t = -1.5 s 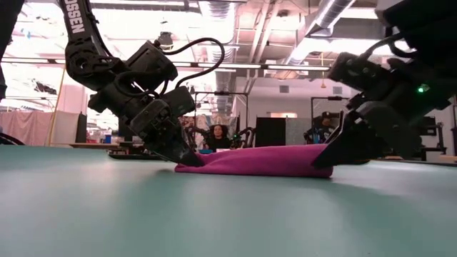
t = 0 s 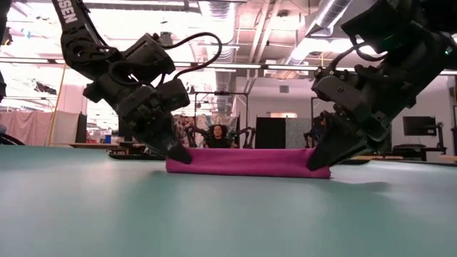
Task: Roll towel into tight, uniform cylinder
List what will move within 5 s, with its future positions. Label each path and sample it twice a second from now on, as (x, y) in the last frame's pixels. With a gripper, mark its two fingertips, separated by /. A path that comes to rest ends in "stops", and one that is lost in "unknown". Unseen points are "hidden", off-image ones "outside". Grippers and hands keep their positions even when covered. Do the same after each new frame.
robot's left gripper: (176, 175)/(175, 175) (173, 177)/(173, 177) (180, 151)/(180, 151) (179, 162)/(179, 162) (179, 174)/(179, 174) (173, 179)/(172, 179) (170, 147)/(168, 147) (201, 148)/(201, 148) (190, 177)/(190, 177) stops
robot's right gripper: (319, 198)/(321, 198) (310, 182)/(311, 183) (303, 174)/(304, 174) (301, 172)/(303, 173) (308, 193)/(310, 193) (310, 198)/(312, 197) (310, 198)/(312, 198) (310, 198)/(312, 198) (313, 195)/(318, 193) (328, 150)/(332, 148) (301, 138)/(304, 134)

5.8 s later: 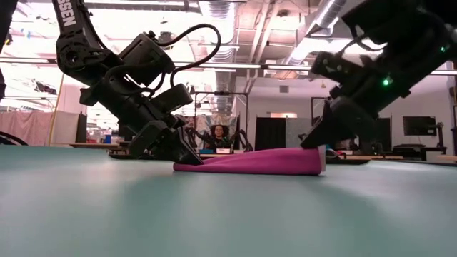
magenta rolled towel: (253, 162) (246, 163) (239, 165) (237, 156) (238, 162) (239, 165) (239, 164) (239, 164) (236, 163) (228, 162) (220, 161)
robot's left gripper: (188, 179)/(188, 179) (188, 179)/(188, 179) (188, 162)/(188, 162) (209, 100)/(209, 100) (218, 133)/(218, 133) (208, 162)/(208, 162) (206, 164)/(206, 164) (206, 164)/(206, 164) (206, 164)/(206, 164) (209, 161)/(209, 161) (198, 146)/(198, 146)
robot's right gripper: (298, 150)/(299, 147) (307, 163)/(309, 160) (303, 184)/(306, 180) (304, 186)/(307, 182) (302, 184)/(304, 180) (298, 155)/(300, 153) (277, 137)/(278, 136) (288, 160)/(290, 159) (304, 171)/(306, 169) (287, 159)/(290, 156) (280, 157)/(283, 155)

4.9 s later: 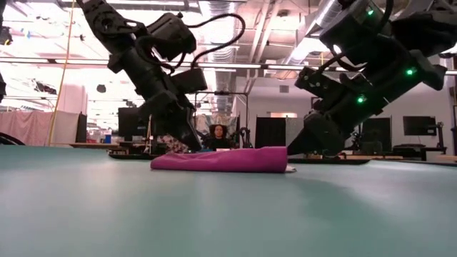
magenta rolled towel: (221, 161) (216, 161) (215, 160) (215, 160) (213, 160) (209, 159) (206, 155) (205, 154) (204, 154) (201, 154) (194, 155)
robot's left gripper: (201, 147)/(201, 147) (203, 133)/(203, 133) (189, 137)/(187, 137) (182, 144)/(178, 143) (177, 157)/(171, 156) (170, 156)/(169, 156) (165, 139)/(165, 139) (166, 132)/(166, 132) (166, 132)/(166, 132) (165, 132)/(165, 132) (150, 147)/(150, 147)
robot's right gripper: (281, 156)/(284, 153) (275, 155)/(278, 152) (275, 157)/(278, 155) (275, 158)/(278, 156) (275, 158)/(278, 156) (275, 158)/(277, 155) (263, 142)/(266, 140) (253, 151)/(256, 147) (259, 159)/(261, 156) (247, 143)/(248, 142) (244, 141)/(245, 141)

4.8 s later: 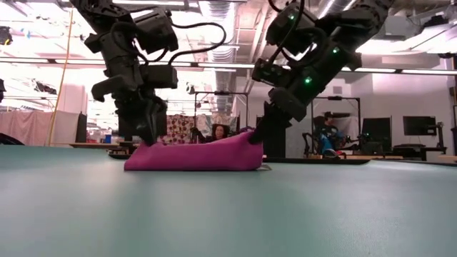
magenta rolled towel: (196, 155) (189, 156) (149, 156) (132, 152) (132, 154) (137, 159) (141, 159) (144, 157) (145, 156) (145, 156) (154, 154)
robot's left gripper: (156, 142)/(156, 142) (152, 146)/(152, 146) (150, 146)/(150, 146) (136, 135)/(136, 135) (113, 126)/(113, 126) (82, 156)/(82, 156) (95, 150)/(95, 150) (99, 143)/(99, 143) (101, 136)/(101, 136) (99, 138)/(99, 138) (107, 132)/(107, 132)
robot's right gripper: (246, 142)/(246, 142) (235, 142)/(235, 142) (203, 153)/(204, 153) (196, 170)/(197, 169) (197, 172)/(198, 171) (197, 169)/(199, 168) (192, 118)/(193, 118) (186, 106)/(186, 105) (189, 142)/(189, 141) (189, 151)/(189, 151) (204, 167)/(205, 167)

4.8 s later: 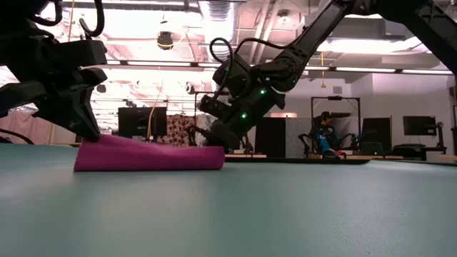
magenta rolled towel: (146, 156) (164, 150) (165, 154) stops
robot's left gripper: (99, 138)/(99, 138) (124, 121)/(124, 122) (112, 133)/(112, 133) (111, 123)/(105, 130) (128, 121)/(124, 124) (130, 131)/(125, 133) (127, 149)/(123, 150) (112, 152)/(112, 152) (104, 151)/(104, 151) (102, 136)/(102, 136) (117, 149)/(117, 149)
robot's right gripper: (191, 162)/(191, 162) (211, 172)/(211, 171) (218, 178)/(218, 178) (221, 182)/(221, 182) stops

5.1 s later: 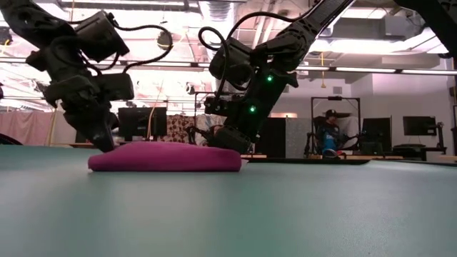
magenta rolled towel: (165, 158) (169, 159) (175, 158) (177, 158) (178, 158) (179, 157) (180, 159) (183, 160) (187, 160) (190, 158) (192, 157)
robot's left gripper: (117, 151)/(117, 151) (121, 161)/(121, 161) (124, 143)/(124, 143) (125, 142)/(125, 142) (130, 139)/(130, 139) (133, 135)/(133, 135) (152, 116)/(152, 116) (168, 120)/(168, 120) (174, 161)/(174, 161) stops
robot's right gripper: (220, 182)/(220, 182) (220, 182)/(220, 182) (224, 162)/(224, 160) (189, 106)/(189, 110) (186, 126)/(188, 127) (183, 150)/(186, 150) (188, 155)/(188, 155) (188, 158)/(188, 158) (192, 165)/(192, 164) (202, 159)/(202, 159) (204, 152)/(204, 152)

